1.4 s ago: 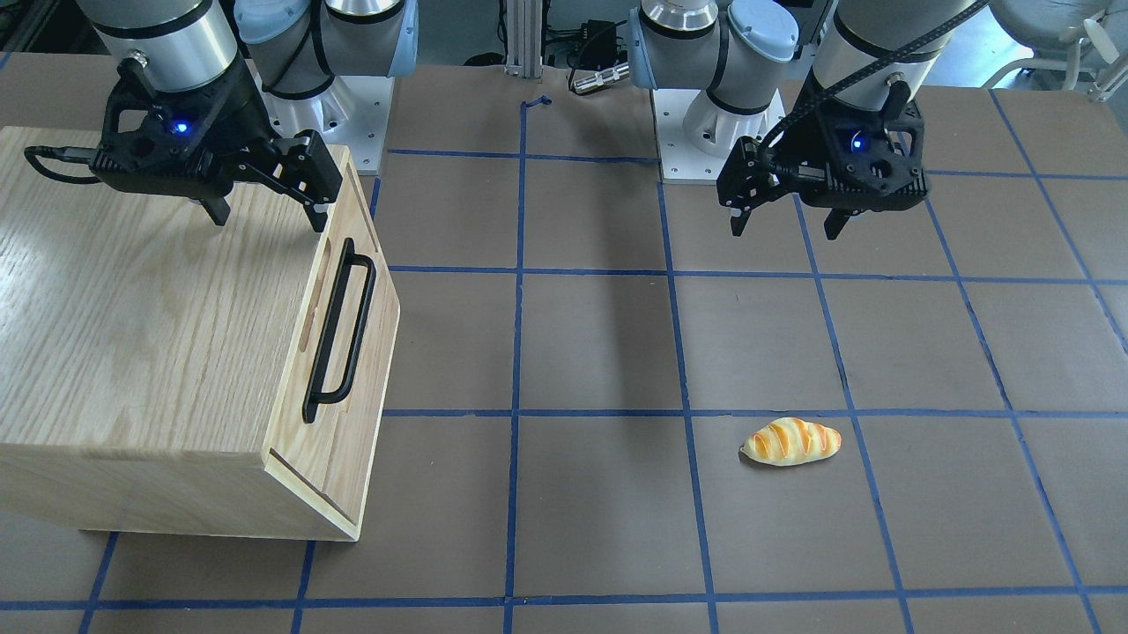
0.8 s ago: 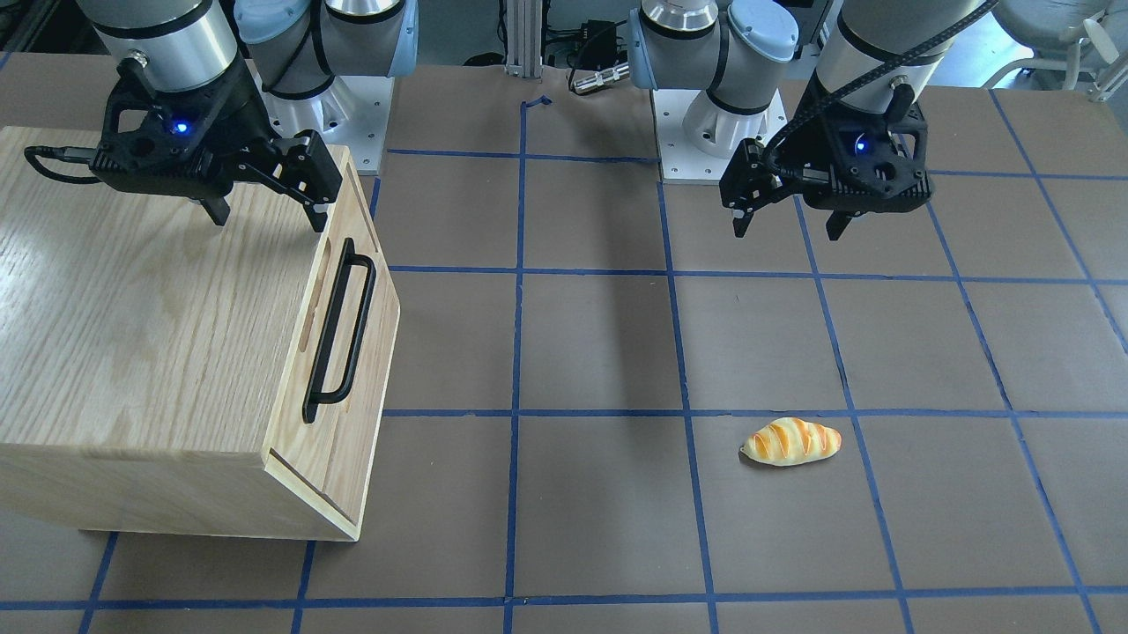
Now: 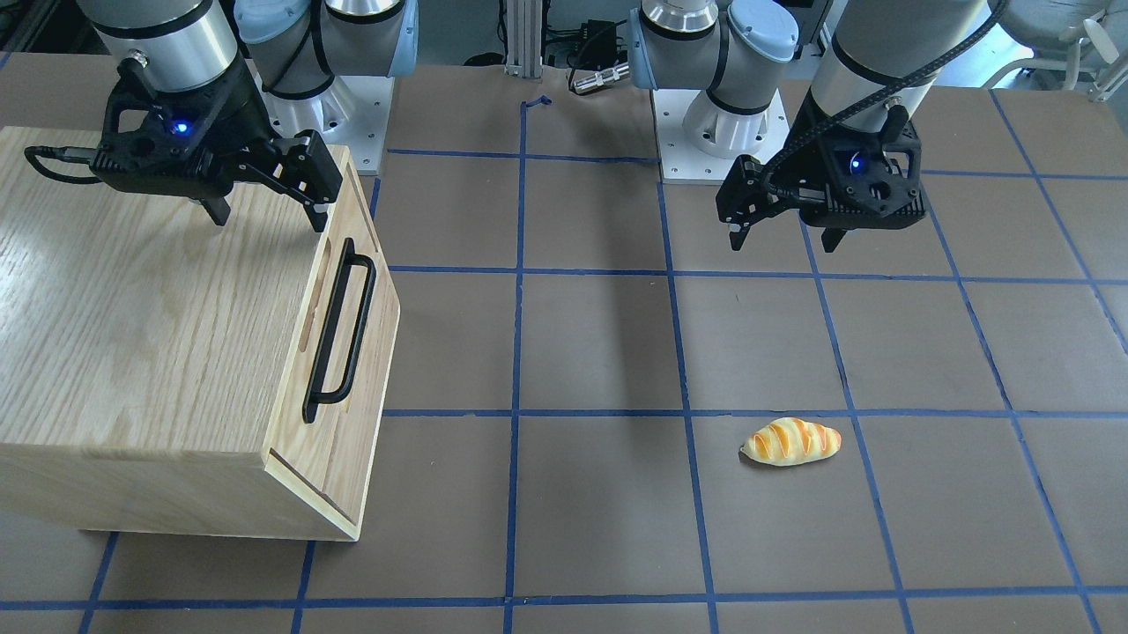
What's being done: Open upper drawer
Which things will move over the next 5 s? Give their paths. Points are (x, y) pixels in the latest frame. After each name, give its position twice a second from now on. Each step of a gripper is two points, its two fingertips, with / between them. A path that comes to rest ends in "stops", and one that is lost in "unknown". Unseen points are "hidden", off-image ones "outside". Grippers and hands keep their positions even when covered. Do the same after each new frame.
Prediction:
robot's left gripper: (820, 246)/(736, 245) (799, 260)/(718, 257) (742, 297)/(661, 293) (663, 316)/(584, 306) (570, 331)/(492, 319) (498, 333)/(419, 321) (459, 329)/(381, 318) (437, 321)/(358, 311) (426, 315)/(346, 305) (425, 325)/(346, 316) (429, 331)/(351, 323)

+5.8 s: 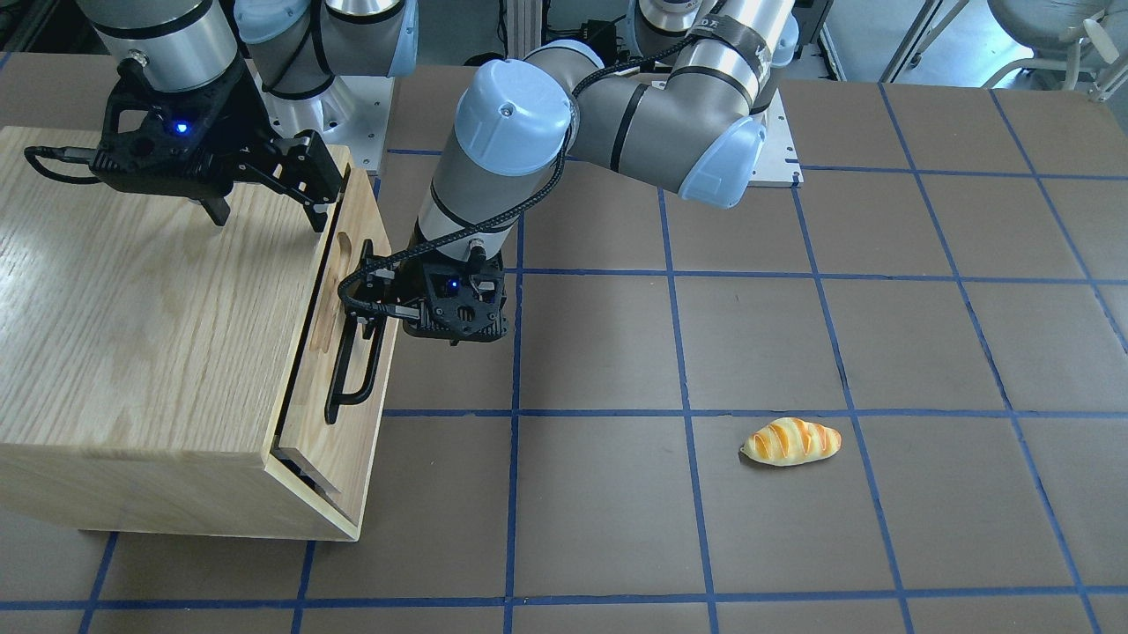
wooden upper drawer with black handle: (217, 335) (232, 335) (247, 335) (267, 335) (299, 335) (329, 335) (349, 335) (368, 335) (384, 335) stops
robot's left gripper: (448, 339)/(369, 334) (453, 337)/(373, 332) (468, 341)/(389, 339) (497, 349)/(418, 351) (530, 355)/(451, 361) (556, 359)/(478, 366) (590, 364)/(513, 372) (615, 364)/(538, 373) (620, 361)/(542, 370) (654, 343)/(572, 351) (773, 331)/(686, 333)

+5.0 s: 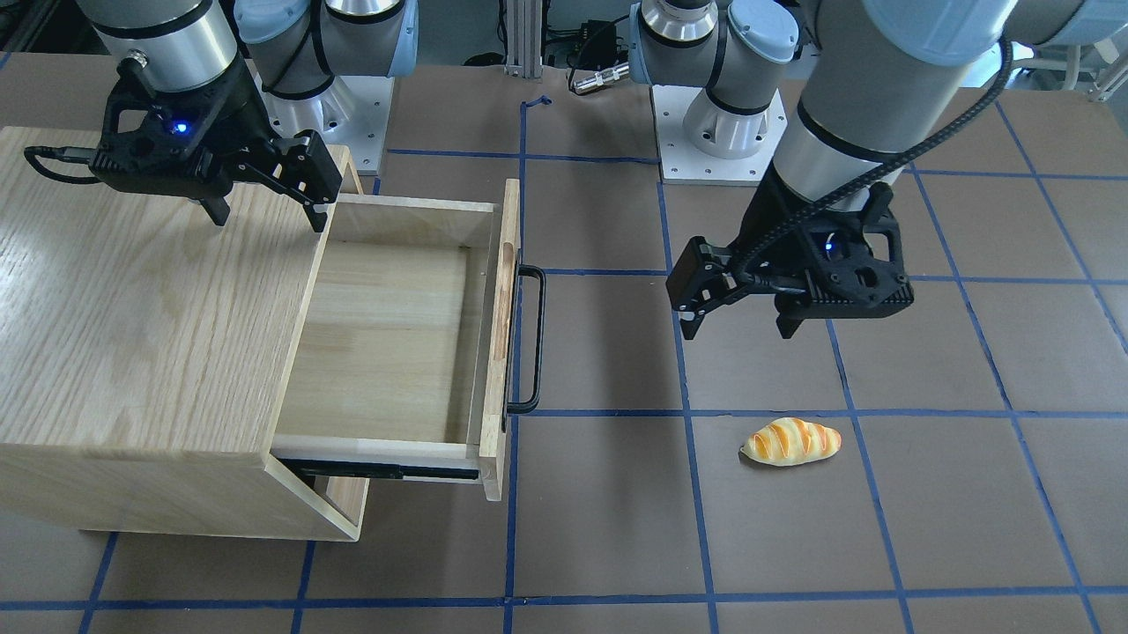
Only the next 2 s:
robot's left gripper: (775, 330)/(688, 333) (894, 314)/(803, 311) (893, 271)/(803, 271) (855, 258)/(765, 258) (843, 259)/(755, 259)

